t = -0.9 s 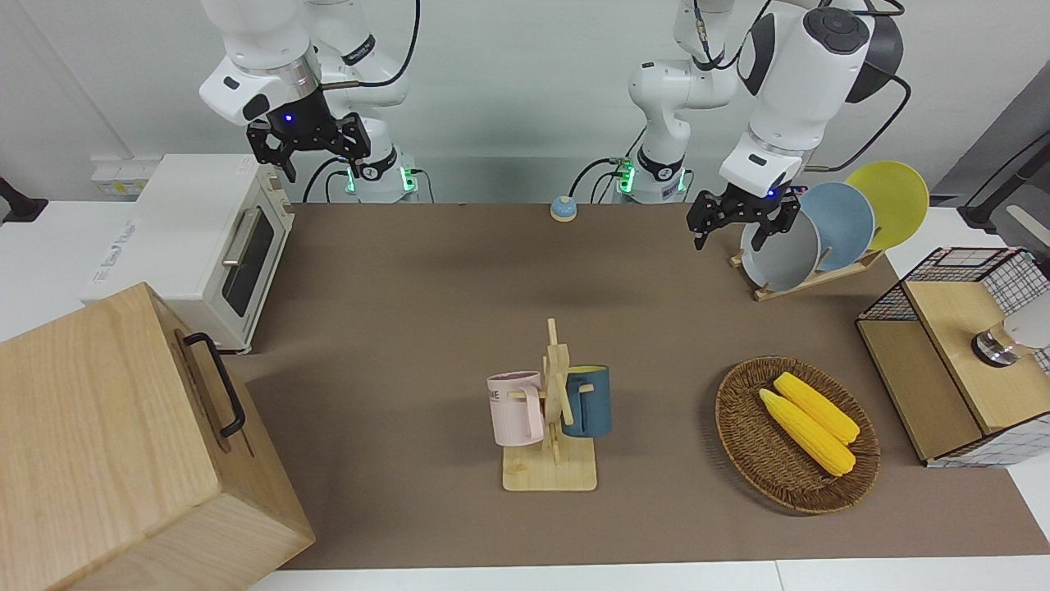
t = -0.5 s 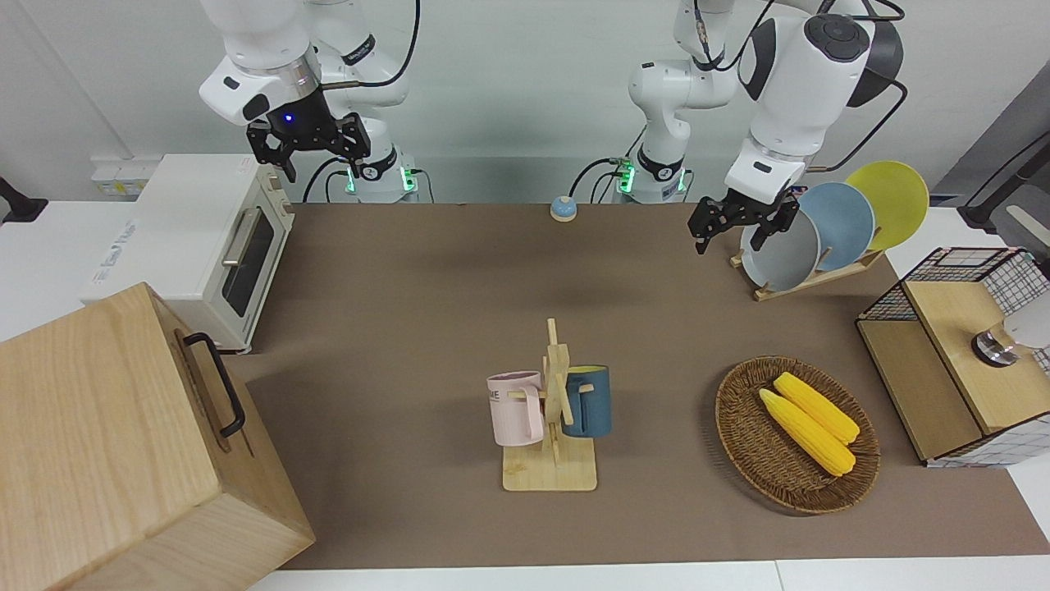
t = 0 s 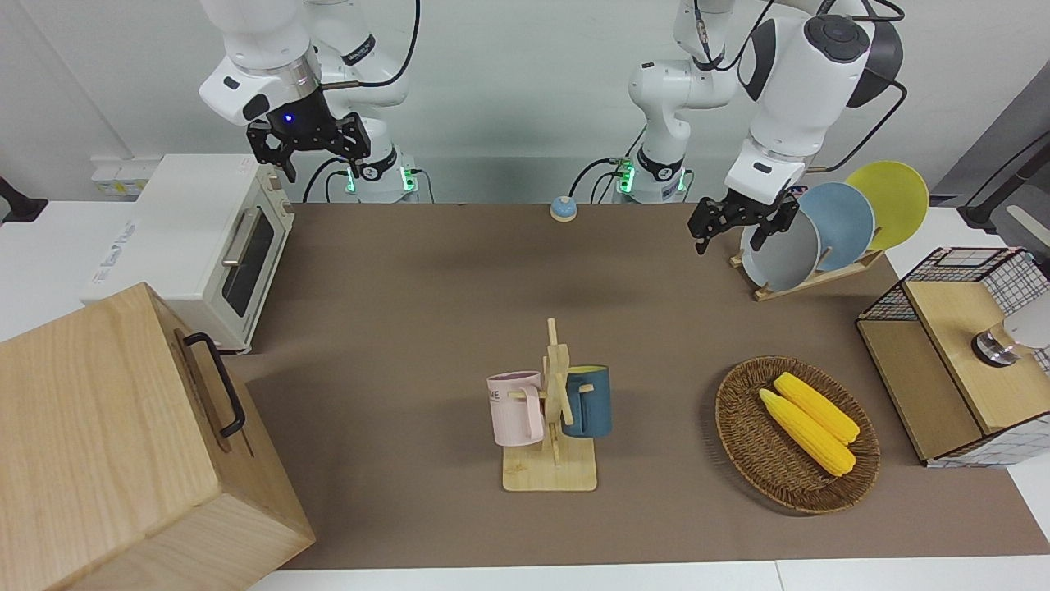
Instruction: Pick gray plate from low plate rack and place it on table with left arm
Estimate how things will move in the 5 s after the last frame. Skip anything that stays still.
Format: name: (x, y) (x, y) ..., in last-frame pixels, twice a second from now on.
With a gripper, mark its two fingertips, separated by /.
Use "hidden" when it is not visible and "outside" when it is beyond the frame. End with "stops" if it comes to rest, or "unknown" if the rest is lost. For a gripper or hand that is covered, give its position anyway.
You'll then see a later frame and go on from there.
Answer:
gray plate: (781, 250) (781, 250) (781, 250) (781, 249) (781, 248) (782, 247) (777, 247) (739, 253) (700, 259) (668, 266) (659, 275)
right gripper: (701, 254)/(755, 251) (728, 253)/(785, 242) (766, 246)/(815, 231) (786, 242)/(821, 228) (794, 240)/(810, 231) (794, 240)/(804, 232) (788, 240)/(796, 233) (758, 243)/(761, 236) (727, 247)/(727, 239) (699, 251)/(696, 242) (685, 256)/(681, 248)

